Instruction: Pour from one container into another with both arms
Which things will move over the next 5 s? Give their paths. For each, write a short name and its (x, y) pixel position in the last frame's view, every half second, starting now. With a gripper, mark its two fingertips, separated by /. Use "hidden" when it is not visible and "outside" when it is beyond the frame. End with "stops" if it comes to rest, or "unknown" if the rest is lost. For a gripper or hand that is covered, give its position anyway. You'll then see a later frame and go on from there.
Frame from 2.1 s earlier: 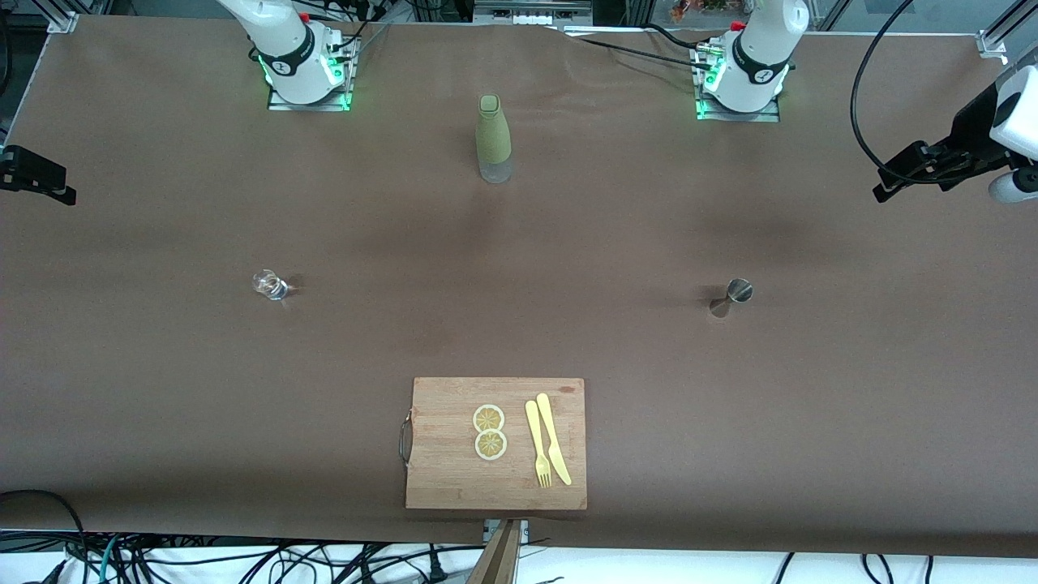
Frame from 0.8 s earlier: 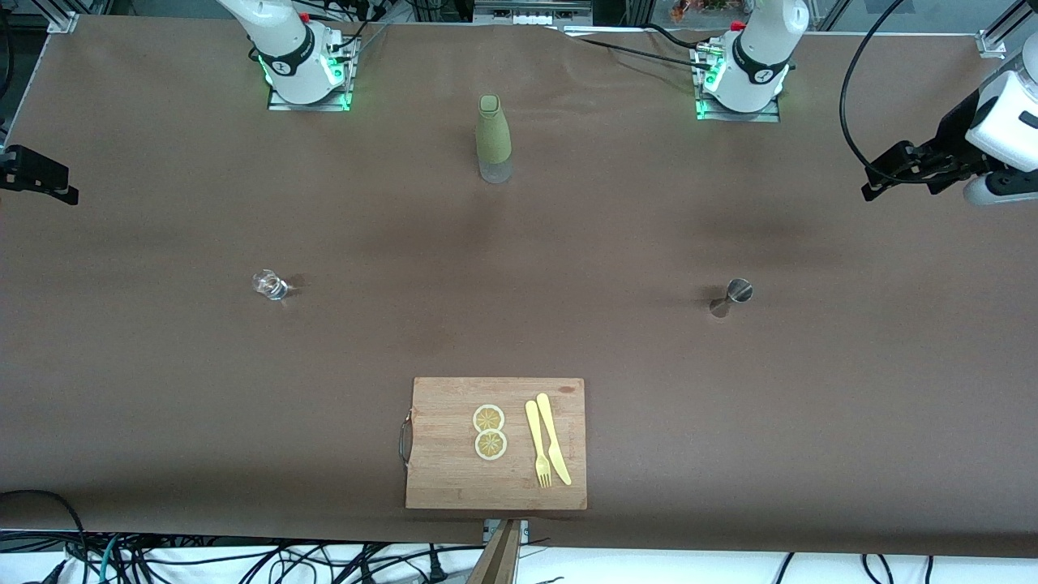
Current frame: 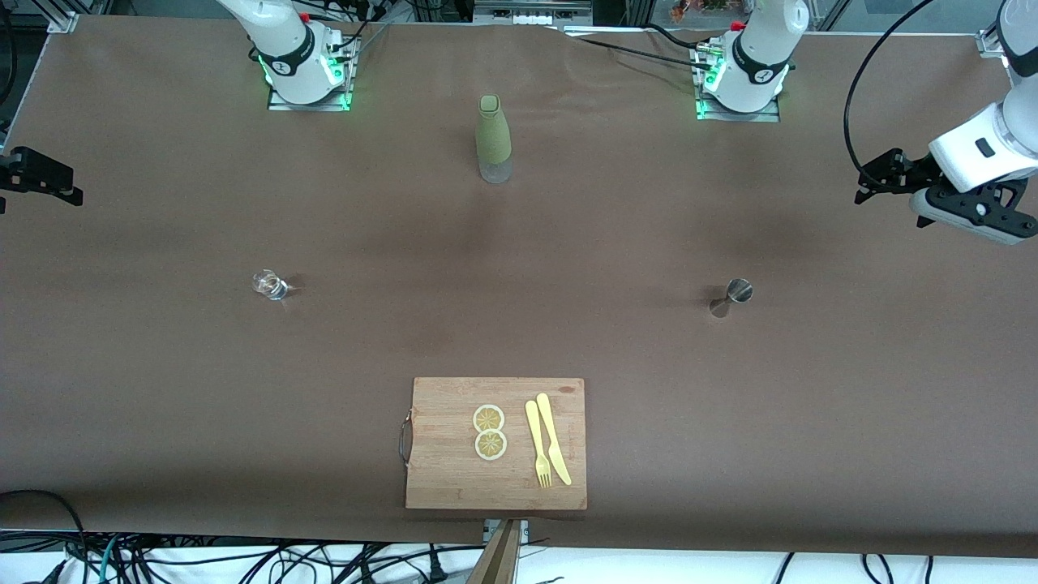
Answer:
robot's left gripper: (859, 199)/(916, 220) (836, 231)/(886, 250) (813, 230)/(856, 249) (805, 235)/(838, 260) (789, 243)/(811, 275) (777, 255)/(791, 293) (760, 270)/(771, 311) (747, 277)/(760, 317) (732, 275)/(743, 315) (724, 280)/(734, 318) (718, 290)/(724, 314)
robot's right gripper: (4, 207)/(76, 199) (7, 209)/(79, 201) (37, 228)/(102, 220) (66, 247)/(125, 233) (98, 280)/(147, 251) (129, 304)/(168, 268) (169, 321)/(194, 279) (189, 317)/(201, 272) (220, 319)/(228, 275) (240, 313)/(245, 271) (250, 306)/(253, 264)

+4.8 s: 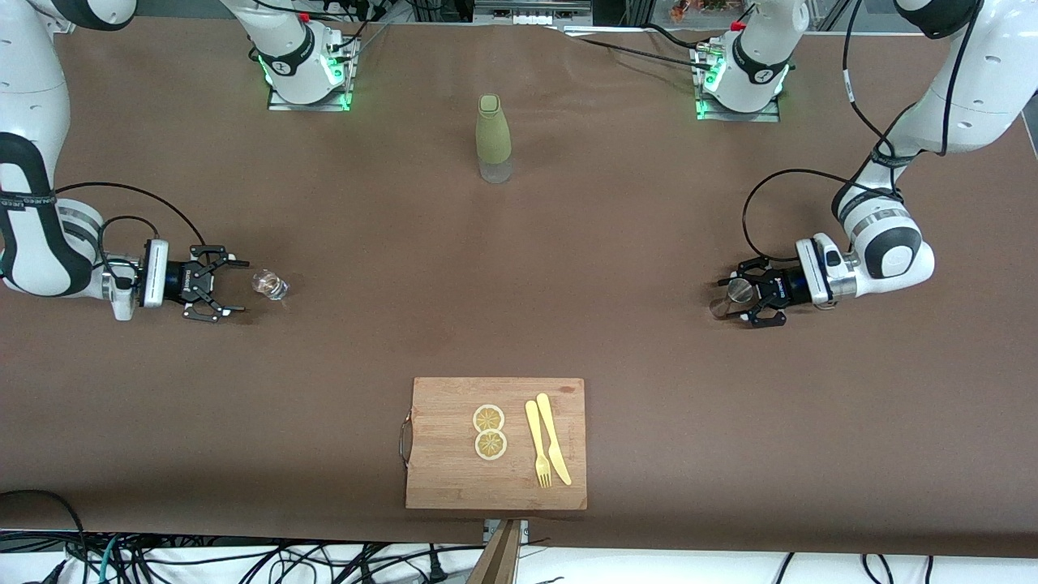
small clear glass cup: (272, 286) (272, 286) (272, 286) (272, 286) (272, 286) (273, 286) (274, 287) (276, 289) (277, 293) (282, 301) (291, 306)
metal jigger: (731, 298) (731, 298) (730, 297) (718, 296) (698, 295) (667, 292) (587, 283) (510, 268) (445, 281) (412, 298) (412, 304)
robot's left gripper: (719, 286)/(727, 317) (718, 291)/(724, 313) (719, 299)/(721, 308) (724, 302)/(726, 311) (725, 304)/(726, 314) (657, 289)/(658, 299) (583, 279)/(584, 289) (511, 260)/(512, 271) (447, 275)/(449, 285) (416, 289)/(419, 299) (416, 298)/(419, 308)
robot's right gripper: (246, 308)/(249, 266) (257, 306)/(261, 265) (261, 309)/(266, 268) (275, 311)/(279, 270) (283, 312)/(287, 271) (288, 308)/(291, 268) (294, 301)/(296, 274) (296, 299)/(297, 278) (300, 304)/(301, 285) (303, 313)/(305, 294) (317, 317)/(318, 296)

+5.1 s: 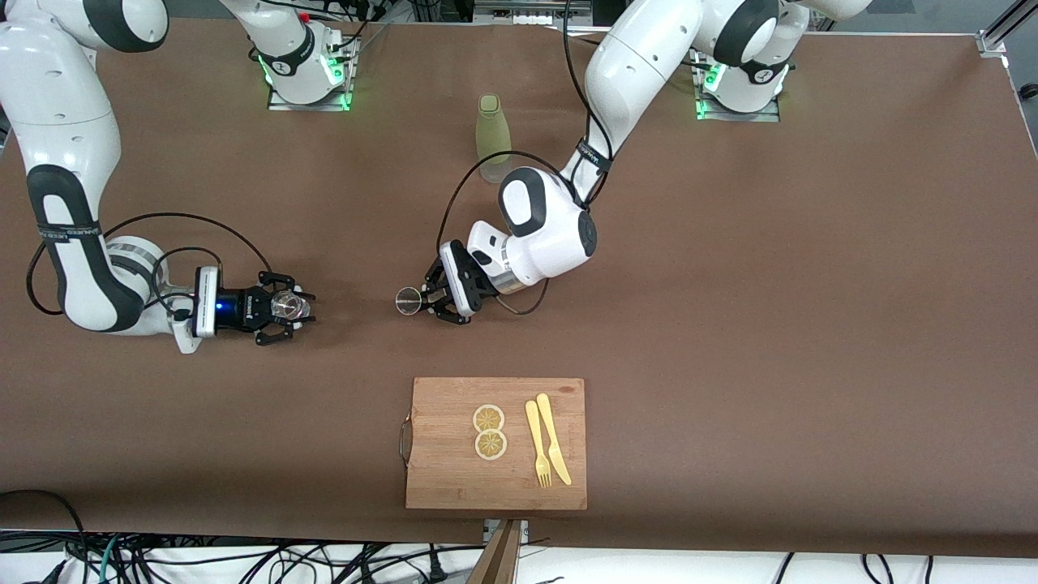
small clear glass cup: (292, 307) (307, 310) (307, 315) (321, 316) (335, 317) (347, 315) (358, 310) (368, 305) (373, 300) (378, 296) (386, 294)
robot's right gripper: (318, 317)/(318, 297) (337, 320)/(337, 299) (335, 327)/(336, 304) (334, 333)/(335, 311) (360, 330)/(360, 308) (373, 327)/(373, 305) (385, 318)/(384, 296) (393, 313)/(392, 292) (394, 308)/(392, 288) (395, 302)/(393, 282) (401, 302)/(400, 282)

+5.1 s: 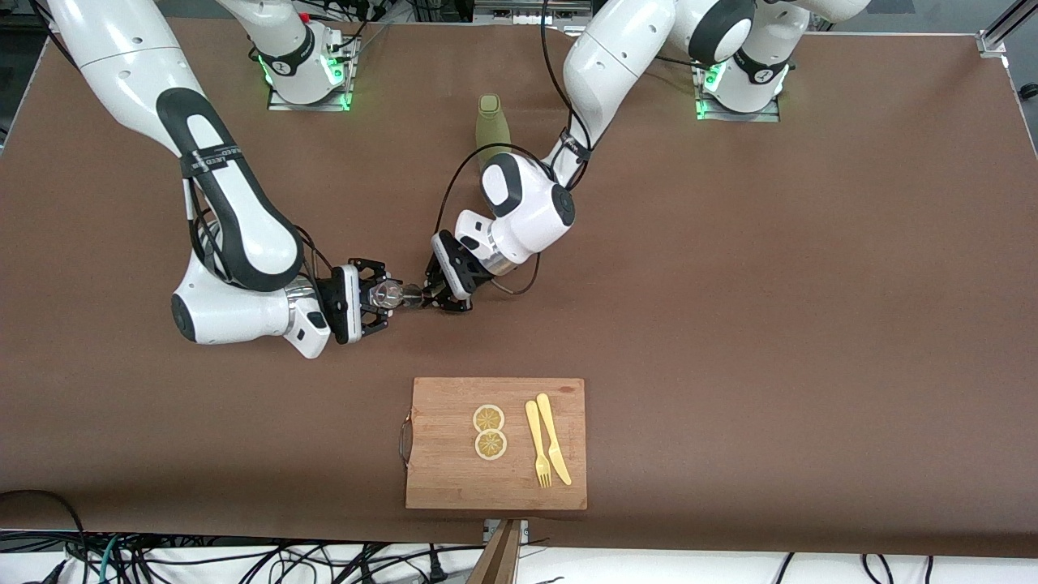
small clear glass cup: (388, 294) (391, 294) (391, 294) (385, 295) (366, 302) (315, 316) (280, 313) (274, 308) (269, 303) stops
metal jigger: (414, 298) (414, 298) (413, 298) (412, 299) (413, 302) (419, 308) (474, 317) (549, 308) (619, 292) (660, 265) (699, 240)
robot's left gripper: (421, 295)/(425, 304) (423, 296)/(427, 304) (423, 296)/(427, 304) (420, 295)/(425, 303) (420, 298)/(424, 307) (426, 304)/(430, 313) (476, 310)/(478, 320) (552, 300)/(550, 310) (615, 285)/(611, 294) (656, 258)/(651, 268) (698, 240)/(694, 249)
robot's right gripper: (402, 302)/(401, 282) (404, 302)/(403, 282) (405, 302)/(404, 282) (402, 301)/(400, 281) (392, 309)/(390, 287) (339, 327)/(338, 305) (304, 326)/(305, 306) (299, 320)/(300, 301) (293, 314)/(294, 294) (290, 311)/(292, 290) (277, 321)/(280, 281)

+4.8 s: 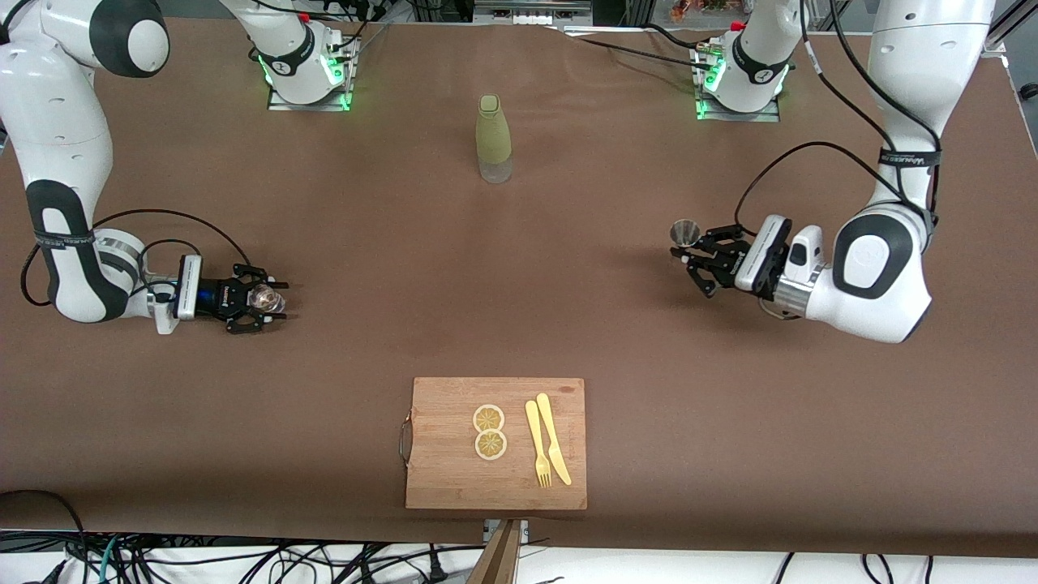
metal jigger: (681, 242) (718, 239) (748, 252) (764, 264) (769, 269) (774, 269) stops
robot's left gripper: (677, 241)/(672, 251) (710, 241)/(706, 250) (744, 253)/(741, 262) (756, 262)/(753, 271) (758, 267)/(756, 276) (766, 266)/(763, 280) (783, 261)/(776, 299) (855, 284)/(854, 324) (936, 253)/(936, 298) (956, 207)/(985, 263) (894, 206)/(950, 251)
robot's right gripper: (286, 314)/(288, 287) (258, 323)/(263, 282) (188, 325)/(194, 280) (104, 297)/(121, 254) (67, 228)/(118, 208) (67, 176)/(129, 171) (25, 184)/(98, 180) (19, 170)/(93, 173) (26, 175)/(99, 178) stops

